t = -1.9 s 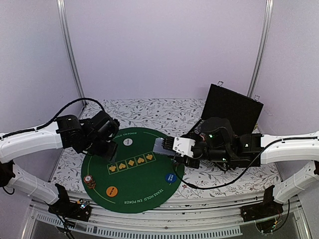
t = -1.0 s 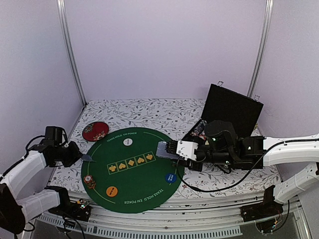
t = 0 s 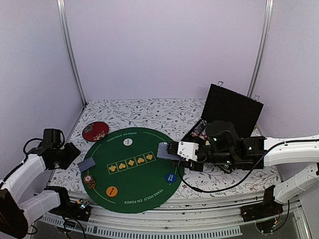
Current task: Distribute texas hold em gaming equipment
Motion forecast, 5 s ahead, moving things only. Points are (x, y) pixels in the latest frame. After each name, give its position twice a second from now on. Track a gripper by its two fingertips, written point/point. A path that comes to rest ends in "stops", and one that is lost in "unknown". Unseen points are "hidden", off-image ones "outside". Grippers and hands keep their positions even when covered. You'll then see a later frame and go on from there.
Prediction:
blue-backed playing card: (167, 151) (168, 151) (168, 152) (168, 152) (168, 152) (166, 152) (164, 152) (161, 151) stops
robot's left gripper: (72, 160)/(80, 151) (78, 141)/(89, 132) (73, 167)/(86, 154) (74, 171)/(83, 161) (77, 152)/(87, 142) (140, 132)/(151, 129) (154, 142)/(161, 141) (155, 146)/(160, 146) (152, 146)/(157, 146) (149, 144)/(151, 145) (152, 149)/(153, 149)

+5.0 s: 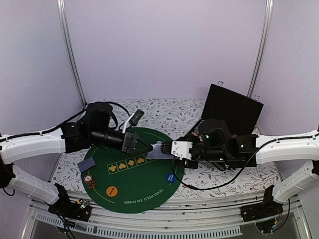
blue-backed playing card: (159, 151) (149, 138) (143, 151) (154, 179) (164, 190) stops
blue-backed playing card: hidden (168, 143) (175, 135) (182, 128) (184, 128) (185, 127) (182, 130) (177, 136) (171, 138) (167, 137) (154, 131)
deck of blue-backed cards: (163, 151) (167, 146) (175, 135) (183, 128) (185, 128) (185, 128) (183, 131) (177, 137) (173, 138) stops
robot's left gripper: (152, 149)/(152, 149) (147, 141)/(147, 141) (124, 136)/(124, 136) (150, 179)/(150, 179) (162, 184)/(162, 184) (159, 182)/(161, 183) (151, 149)/(158, 153) (153, 119)/(162, 117) (158, 133)/(170, 131) (158, 132)/(164, 132) (159, 129)/(159, 129)
robot's right gripper: (168, 158)/(169, 146) (170, 155)/(172, 143) (177, 144)/(180, 133) (185, 137)/(189, 125) (187, 137)/(191, 126) (187, 138)/(191, 126) (188, 138)/(192, 126) (180, 146)/(183, 134) (173, 147)/(176, 135) stops

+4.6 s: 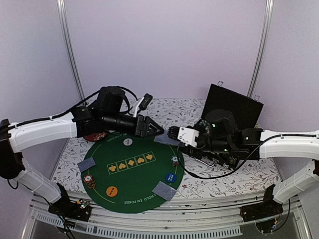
blue-backed playing card: (166, 137) (152, 130) (134, 125) (96, 140) (88, 153) (87, 156) (87, 159) (86, 161) stops
robot's left gripper: (158, 132)/(163, 131) (158, 128)/(158, 128) (122, 115)/(122, 115) (83, 142)/(83, 142) (81, 147)/(81, 147) (82, 150)/(82, 150) (80, 153)/(82, 152) (72, 150)/(79, 145) (106, 119)/(117, 115) (158, 131)/(169, 129) (160, 133)/(165, 132)

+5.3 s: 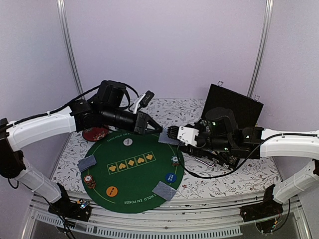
blue-backed playing card: (169, 136) (169, 137) (168, 136) (155, 128) (145, 161) (161, 182) (164, 186) (164, 189) stops
ace of diamonds card: hidden hidden hidden (173, 137) (177, 131) (179, 130) (179, 131) (179, 131) (178, 132) (177, 135) (173, 138)
deck of blue-backed cards: (171, 137) (171, 137) (171, 137) (173, 137) (178, 132) (179, 131) (179, 131) (179, 132) (179, 133) (178, 135) (174, 139)
robot's left gripper: (159, 130)/(162, 130) (162, 133)/(163, 133) (160, 130)/(160, 130) (145, 121)/(145, 121) (131, 152)/(131, 152) (159, 175)/(159, 175) (160, 178)/(160, 178) (159, 181)/(159, 181) (155, 181)/(158, 181) (148, 152)/(156, 153) (155, 130)/(164, 128)
robot's right gripper: (173, 146)/(176, 133) (173, 146)/(176, 133) (174, 145)/(176, 133) (176, 145)/(179, 133) (180, 139)/(183, 127) (181, 140)/(185, 128) (181, 140)/(185, 128) (181, 140)/(185, 128) (182, 141)/(185, 129) (182, 141)/(185, 129) (176, 148)/(178, 136)

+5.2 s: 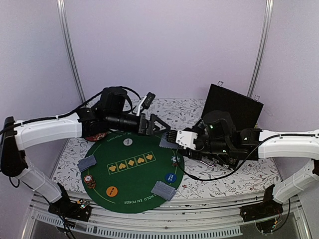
ace of diamonds card: (170, 141) (169, 140) (168, 140) (165, 137) (147, 128) (125, 131) (114, 157) (111, 167) stops
deck of blue-backed cards: (171, 141) (170, 140) (170, 140) (170, 140) (171, 140) (173, 139) (175, 137) stops
robot's left gripper: (160, 130)/(170, 129) (160, 135)/(166, 135) (160, 134)/(163, 134) (159, 134)/(159, 134) (140, 118)/(140, 118) (109, 124)/(109, 124) (109, 151)/(109, 151) (116, 174)/(116, 174) (114, 174)/(115, 177) (127, 150)/(135, 167) (120, 111)/(135, 112)
robot's right gripper: (173, 149)/(175, 137) (172, 148)/(175, 136) (173, 148)/(175, 135) (173, 147)/(175, 135) (174, 147)/(177, 135) (175, 144)/(178, 132) stops

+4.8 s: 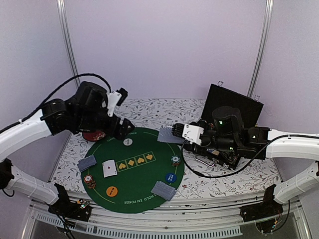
blue-backed playing card: (170, 135) (170, 135) (170, 135) (173, 135) (168, 131) (122, 112) hidden hidden hidden hidden (122, 166)
robot's left gripper: (116, 118)/(134, 128) (146, 124)/(155, 118) (159, 130)/(162, 127) (164, 129)/(164, 129) (160, 123)/(160, 123) (115, 102)/(115, 102) (118, 146)/(118, 146) (127, 163)/(127, 163) (129, 170)/(129, 170) (129, 171)/(129, 171) (131, 165)/(137, 175)

